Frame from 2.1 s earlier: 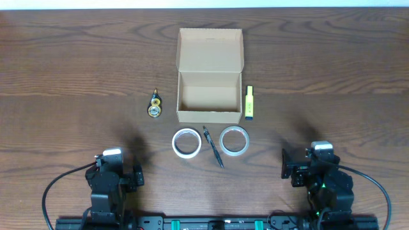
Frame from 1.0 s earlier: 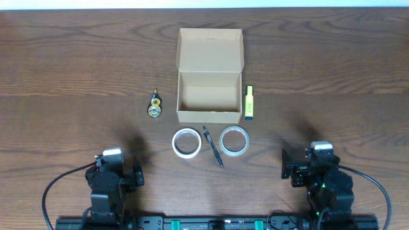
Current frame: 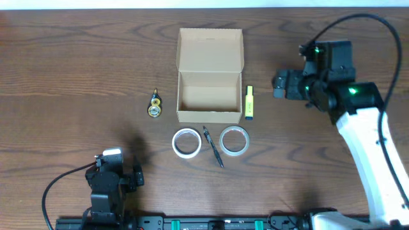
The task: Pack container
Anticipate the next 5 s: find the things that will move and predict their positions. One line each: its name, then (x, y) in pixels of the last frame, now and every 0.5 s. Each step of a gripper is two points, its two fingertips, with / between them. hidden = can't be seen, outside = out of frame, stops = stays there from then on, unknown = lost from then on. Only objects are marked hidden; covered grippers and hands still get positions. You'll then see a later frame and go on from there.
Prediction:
yellow highlighter: (249, 102) (249, 102) (249, 102) (249, 102) (249, 102) (258, 104) (261, 103) (245, 88) (220, 81) (218, 88) (217, 94)
robot's right gripper: (272, 80)/(305, 82) (261, 87)/(292, 91) (253, 96)/(281, 100) (245, 96)/(270, 100) (247, 100)/(262, 102) (255, 102)/(260, 103) (265, 102)/(270, 103) (238, 82)/(244, 81) (215, 84)/(219, 83) (215, 90)/(219, 87) (215, 97)/(219, 94)

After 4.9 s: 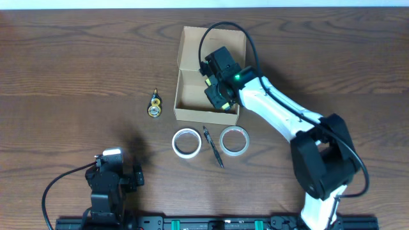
clear tape roll: (234, 141) (234, 141) (234, 141) (234, 141) (234, 141) (234, 141) (234, 141) (235, 141) (242, 145) (247, 144) (231, 105)
robot's right gripper: (215, 94)/(219, 92) (212, 97)/(220, 92) (208, 92)/(217, 86) (212, 82)/(230, 72) (245, 119)/(274, 111) (249, 147)/(274, 146) (242, 139)/(262, 147) (243, 142)/(258, 149) (251, 146)/(252, 147) (265, 155)/(266, 155) (250, 97)/(250, 97)

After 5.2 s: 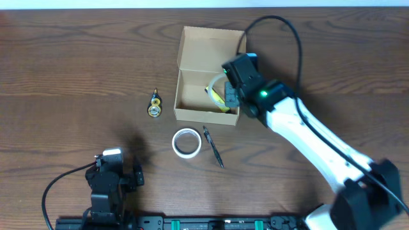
clear tape roll: (225, 89) (219, 88) (218, 97) (218, 99) (218, 99) (218, 99) (218, 99) (218, 99) (218, 99) (218, 99) hidden
white tape roll: (187, 143) (187, 143) (187, 143) (187, 143) (187, 143) (187, 143) (183, 145) (174, 151) (165, 157) stops
robot's right gripper: (237, 88)/(237, 88) (230, 86)/(231, 86) (227, 90)/(232, 89) (214, 78)/(223, 76) (220, 134)/(240, 122) (220, 161)/(234, 147) (215, 164)/(227, 151) (211, 166)/(221, 154) (218, 161)/(219, 160) (222, 161)/(223, 161) (212, 112)/(213, 112)

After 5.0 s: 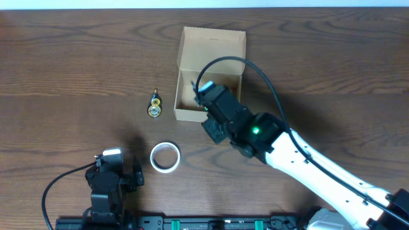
robot's right gripper: (212, 112)/(213, 112) (218, 78)/(219, 78) (218, 91)/(218, 91) (221, 103)/(222, 103) (221, 107)/(222, 107) (218, 109)/(223, 106) (214, 103)/(220, 98) (197, 88)/(223, 68) (224, 90)/(257, 68) (284, 158)/(323, 144) (291, 151)/(329, 146)

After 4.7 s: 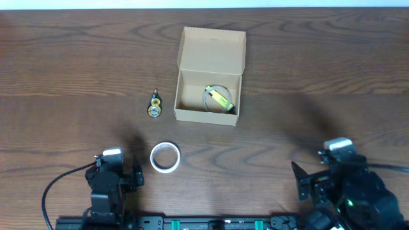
robot's left gripper: (102, 162)/(134, 158) (102, 162)/(134, 158) (102, 162)/(134, 158) (102, 162)/(134, 158) (102, 162)/(134, 158) (103, 161)/(135, 157) (85, 108)/(123, 104) (97, 79)/(133, 77) (125, 84)/(156, 84) (132, 102)/(160, 101) (136, 109)/(162, 108)
robot's right gripper: (292, 163)/(332, 151) (285, 151)/(321, 145) (291, 154)/(326, 152) (286, 159)/(319, 156) stops

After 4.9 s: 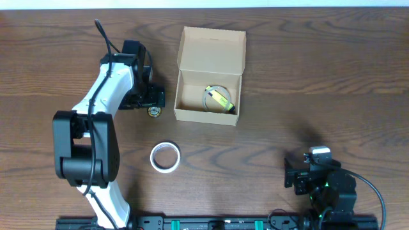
black and yellow correction tape: (155, 105) (155, 105) (155, 105) (155, 105) (155, 105) hidden hidden (201, 83) (201, 93) (200, 96) (199, 99)
robot's left gripper: (134, 107)/(162, 106) (138, 111)/(164, 110) (142, 106)/(169, 109) (145, 107)/(164, 109) (149, 108)/(161, 109) (147, 97)/(159, 98) (171, 69)/(184, 72) (197, 83)/(208, 87) (198, 94)/(208, 99) (197, 96)/(209, 101) (195, 94)/(212, 103)

